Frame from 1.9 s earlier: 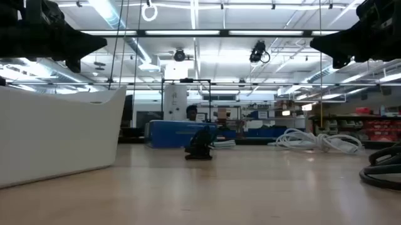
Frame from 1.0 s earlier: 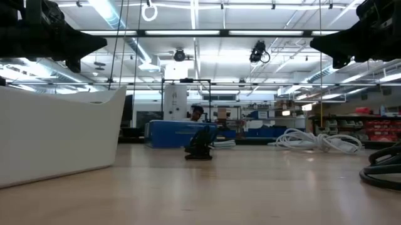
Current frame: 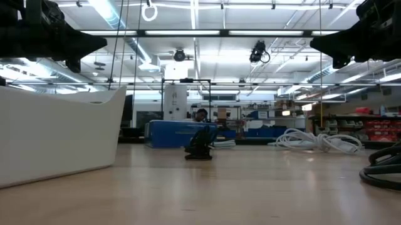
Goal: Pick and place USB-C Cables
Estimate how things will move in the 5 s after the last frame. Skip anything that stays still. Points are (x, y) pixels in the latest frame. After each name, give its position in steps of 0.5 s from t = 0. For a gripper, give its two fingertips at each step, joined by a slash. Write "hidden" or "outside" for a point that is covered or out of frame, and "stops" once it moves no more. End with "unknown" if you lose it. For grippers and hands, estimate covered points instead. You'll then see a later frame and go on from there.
left gripper: (107, 43)/(107, 41) (106, 43)/(106, 41) (104, 44)/(104, 41) (92, 10)/(92, 8) (111, 27)/(110, 25) (132, 65)/(133, 62) (160, 89)/(163, 84) (198, 101)/(206, 92) (211, 111)/(226, 108) (209, 123)/(225, 125) (200, 141)/(214, 145)

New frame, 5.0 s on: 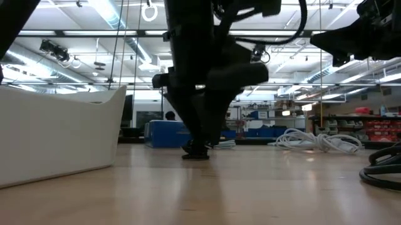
black cable bundle with red tie: (197, 144) (190, 144) (199, 112) (170, 64) (140, 15) hidden hidden hidden hidden hidden hidden
left gripper: (200, 141)/(214, 145) (192, 146)/(198, 147) (183, 94)/(188, 95) (157, 48)/(163, 48) (130, 1)/(138, 2) outside outside outside outside (211, 130)/(214, 131) (218, 139)/(221, 140)

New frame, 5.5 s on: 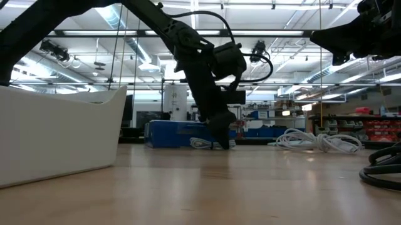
small white cable bundle: (213, 143) (209, 139) (206, 58) (121, 32) (50, 22) (32, 80) hidden hidden hidden hidden hidden
left gripper: (224, 147)/(227, 149) (219, 141)/(222, 142) (224, 58)/(229, 60) (134, 34)/(140, 36) (58, 27)/(65, 30) (40, 89)/(47, 93) (66, 87)/(79, 85) (103, 68)/(123, 59) (183, 62)/(213, 44) (327, 73)/(370, 45) (366, 97)/(387, 78)

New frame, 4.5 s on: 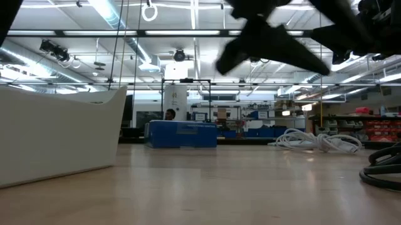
thick black coiled cable: (387, 167) (387, 167) (387, 167) (388, 169) (381, 163) (296, 120) (193, 68) (89, 16) (45, 49) (36, 83) hidden
left gripper: (327, 73)/(370, 45) (366, 97)/(387, 78) (392, 121)/(400, 111) (376, 151)/(400, 148) (377, 160)/(396, 161) outside outside outside outside outside outside

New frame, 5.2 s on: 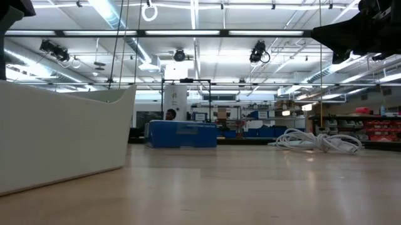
large white cable bundle: (319, 141) (319, 141) (319, 141) (319, 141) (319, 141) (319, 141) (323, 142) (324, 142) (321, 141) (323, 139) (326, 27)
left gripper: outside outside (239, 49)/(254, 51) (253, 78)/(265, 82) (268, 103)/(277, 105) (282, 127)/(288, 129) (292, 132)/(298, 133) (297, 133)/(292, 136) (290, 141)/(292, 144) (289, 137)/(291, 140) (278, 51)/(284, 50)

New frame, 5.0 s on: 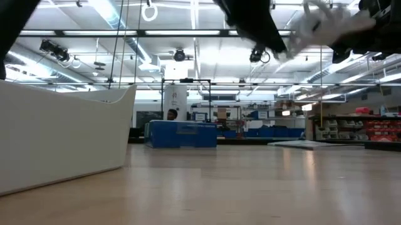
large white cable bundle: (326, 27) (182, 1) (35, 10) (32, 18) (33, 37) (38, 60) (41, 70) (35, 75) (26, 84) (22, 88) (22, 88)
white plastic bin: (62, 136) (62, 136) (62, 136) (62, 136) (61, 136) (61, 137) (61, 137) (59, 136) (55, 136) stops
left gripper: (278, 51)/(284, 50) outside outside (80, 25)/(90, 27) (78, 46)/(89, 49) (79, 55)/(98, 60) (82, 34)/(105, 45) outside outside outside (140, 22)/(144, 18)

